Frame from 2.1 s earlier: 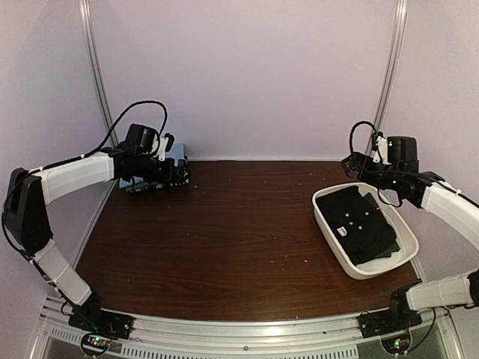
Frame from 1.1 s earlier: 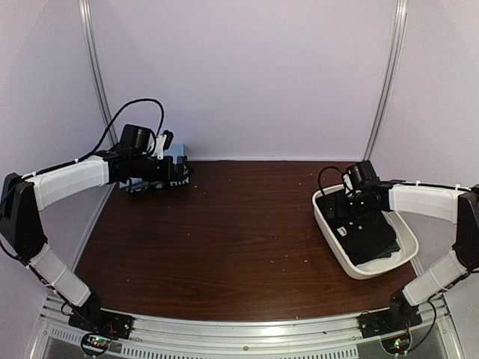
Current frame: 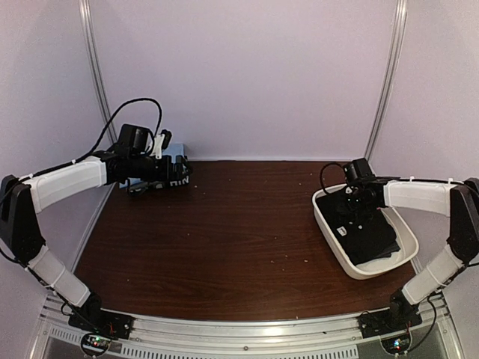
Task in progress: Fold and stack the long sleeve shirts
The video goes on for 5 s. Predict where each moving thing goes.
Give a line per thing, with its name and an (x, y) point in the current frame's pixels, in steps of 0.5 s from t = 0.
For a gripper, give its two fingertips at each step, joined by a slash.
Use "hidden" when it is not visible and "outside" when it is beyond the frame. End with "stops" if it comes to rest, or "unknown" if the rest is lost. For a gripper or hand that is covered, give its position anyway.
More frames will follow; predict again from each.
black long sleeve shirt: (357, 224) (356, 219) (337, 194) (281, 163) (227, 185) (231, 245) (231, 245) (231, 245) (231, 245) (230, 244) (231, 238)
robot's left gripper: (170, 173)/(192, 170) (169, 171)/(191, 168) (170, 163)/(191, 161) (171, 161)/(191, 159) (169, 162)/(190, 159) (172, 173)/(192, 171) (184, 202)/(204, 199) (198, 218)/(215, 216) (212, 221)/(216, 220) (212, 217)/(213, 217) (200, 204)/(201, 204)
robot's right gripper: (342, 206)/(343, 206) (348, 180)/(348, 180) (344, 131)/(344, 131) (307, 37)/(307, 37) (260, 59)/(260, 59) (269, 156)/(284, 158) (226, 216)/(249, 208) (215, 236)/(236, 227) (207, 252)/(230, 239) (198, 279)/(217, 262) (222, 266)/(222, 266)

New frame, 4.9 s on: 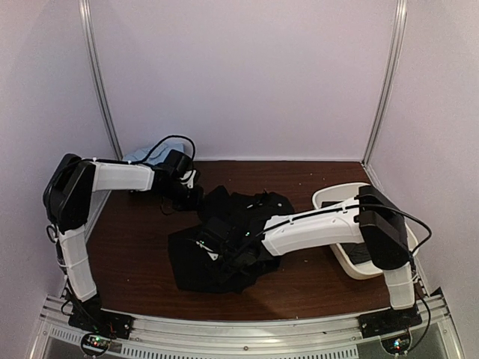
black long sleeve shirt: (230, 241) (242, 219) (248, 192) (245, 185) (238, 200) (240, 206) (237, 207) (237, 207) (237, 207) (237, 208) (236, 215)
robot's left gripper: (203, 208)/(204, 208) (174, 177)/(174, 177) (141, 138)/(141, 138) (111, 107)/(111, 107) (142, 146)/(142, 146) (154, 178)/(168, 175) (177, 188)/(191, 187) (190, 217)/(200, 217) (200, 222)/(210, 222) (207, 227)/(208, 227) (198, 254)/(198, 254)
robot's right gripper: (216, 269)/(216, 269) (274, 181)/(274, 181) (316, 140)/(316, 140) (332, 118)/(332, 118) (308, 149)/(313, 149) (283, 169)/(300, 168) (256, 208)/(272, 204) (239, 241)/(252, 236) (239, 251)/(251, 247) (241, 250)/(251, 246) (259, 251)/(262, 250)

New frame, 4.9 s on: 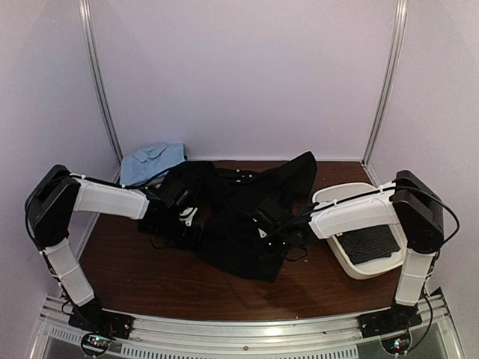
black long sleeve shirt: (237, 214) (235, 220) (235, 223) (235, 224) (235, 224) (235, 224) (234, 226) (234, 228) (228, 239) (231, 243) (231, 243)
robot's left gripper: (198, 249)/(199, 249) (200, 278)/(200, 278) (191, 280)/(197, 280) (205, 231)/(223, 231) (208, 225)/(225, 226) (211, 224)/(212, 224) (200, 220)/(201, 220) (186, 226)/(186, 226) (158, 239)/(158, 239) (139, 242)/(149, 244) (148, 214)/(157, 214)
robot's right gripper: (257, 252)/(261, 250) (249, 269)/(259, 264) (247, 281)/(262, 274) (252, 253)/(271, 248) (260, 226)/(282, 224) (269, 223)/(285, 222) (263, 220)/(278, 219) (273, 221)/(274, 221) (295, 225)/(295, 225) (300, 236)/(301, 236) (293, 217)/(304, 215)

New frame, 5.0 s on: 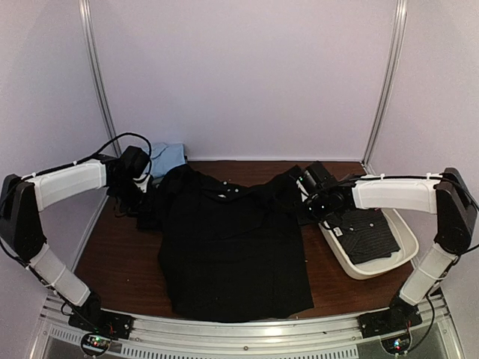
robot's left gripper: (145, 217)/(155, 217) (173, 249)/(182, 249) (160, 271)/(169, 270) (166, 246)/(175, 245) (185, 236)/(193, 234) (187, 241)/(196, 240) (185, 248)/(193, 246) (184, 251)/(192, 250) (183, 252)/(191, 251) (182, 253)/(190, 252) (178, 258)/(186, 257)
robot's right gripper: (294, 218)/(305, 217) (287, 215)/(297, 213) (302, 211)/(313, 211) (299, 202)/(311, 201) (229, 190)/(247, 181) (220, 209)/(238, 195) (212, 234)/(228, 222) (220, 234)/(229, 228) (246, 209)/(246, 209) (330, 155)/(330, 155) (360, 154)/(361, 154)

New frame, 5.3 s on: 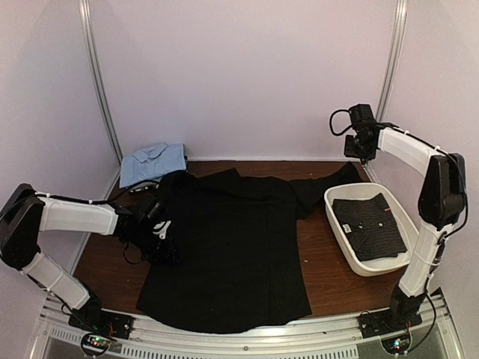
robot's left gripper: (173, 263)/(181, 262) (178, 224)/(187, 223) (168, 209)/(176, 207) (159, 218)/(167, 217) (145, 215)/(154, 212) (138, 228)/(144, 225) (108, 229)/(115, 226) (110, 215)/(117, 211) (149, 195)/(157, 192) (171, 205)/(179, 203) (172, 206)/(180, 204)
robot's right gripper: (350, 151)/(362, 152) (266, 166)/(276, 166) (248, 188)/(251, 189) (267, 179)/(271, 181) (271, 178)/(274, 180) (273, 177)/(276, 179) (275, 177)/(279, 179) (272, 176)/(284, 180) (298, 153)/(318, 156) (332, 164)/(352, 165) (336, 177)/(352, 179)

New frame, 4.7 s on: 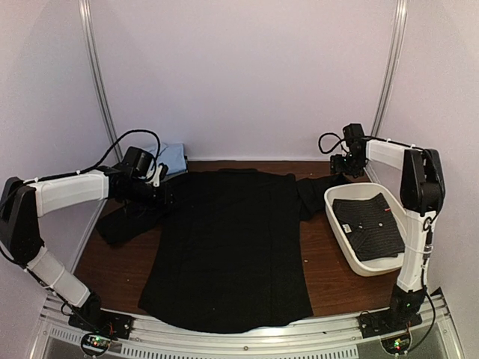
robot's left gripper: (172, 206)/(179, 204) (172, 208)/(180, 206) (171, 210)/(179, 208) (171, 207)/(179, 205) (174, 204)/(181, 202) (197, 204)/(206, 200) (211, 203)/(223, 198) (216, 199)/(228, 194) (224, 191)/(225, 191) (222, 178)/(223, 178) (205, 143)/(206, 142)
robot's right gripper: (333, 171)/(352, 172) (336, 176)/(351, 177) (336, 178)/(336, 178) (313, 171)/(313, 171) (284, 155)/(284, 155) (237, 169)/(237, 169) (230, 174)/(230, 174) (229, 174)/(229, 174) (230, 175)/(232, 176) (253, 180)/(265, 184) (276, 197)/(293, 200)

